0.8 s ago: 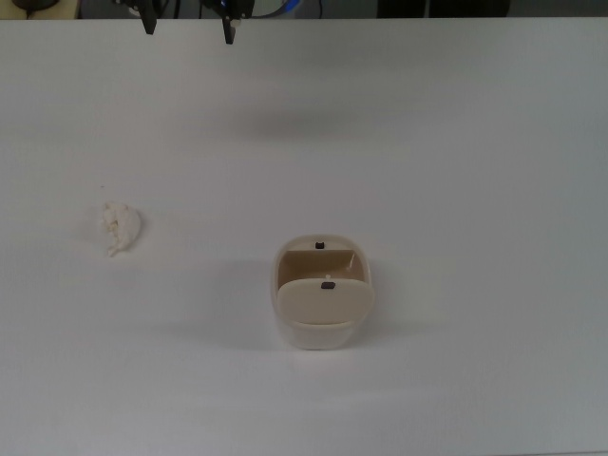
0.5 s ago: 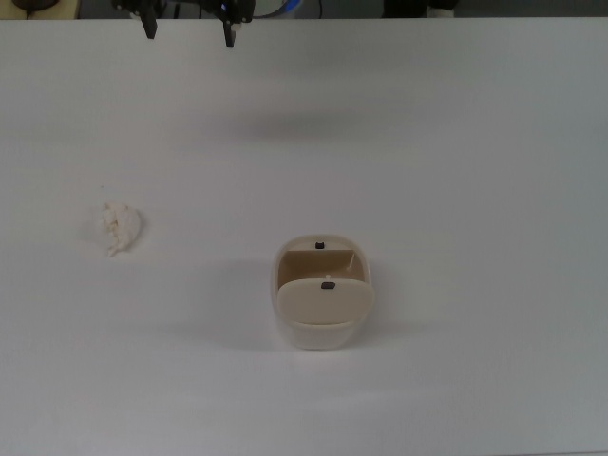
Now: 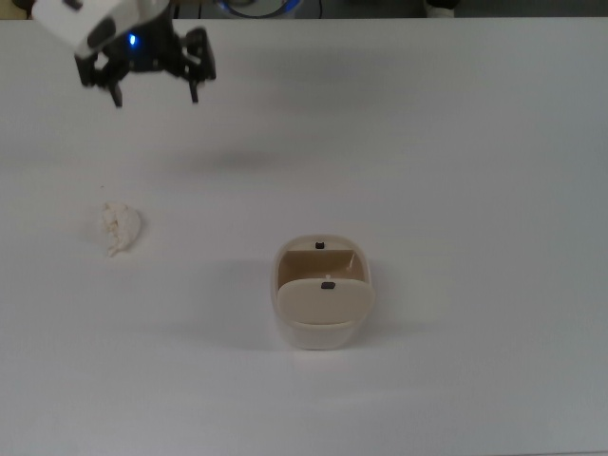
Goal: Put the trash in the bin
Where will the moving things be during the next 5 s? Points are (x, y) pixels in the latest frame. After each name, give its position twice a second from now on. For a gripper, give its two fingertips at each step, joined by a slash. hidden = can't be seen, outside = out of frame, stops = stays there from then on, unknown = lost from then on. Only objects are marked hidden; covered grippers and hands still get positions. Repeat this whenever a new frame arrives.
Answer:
crumpled white tissue: (122, 226) (121, 227) (118, 229) (127, 235) (212, 238) (297, 249) (304, 280) (306, 287) stops
gripper: (125, 99)/(195, 95) (110, 194)/(171, 192) (105, 232)/(148, 231) (117, 237)/(131, 236) (216, 242)/(227, 242) (298, 255)/(315, 251) (301, 266)/(356, 254) (228, 152)/(300, 147) (158, 6)/(234, 11) (162, 15)/(237, 21) (181, 27)/(255, 33)

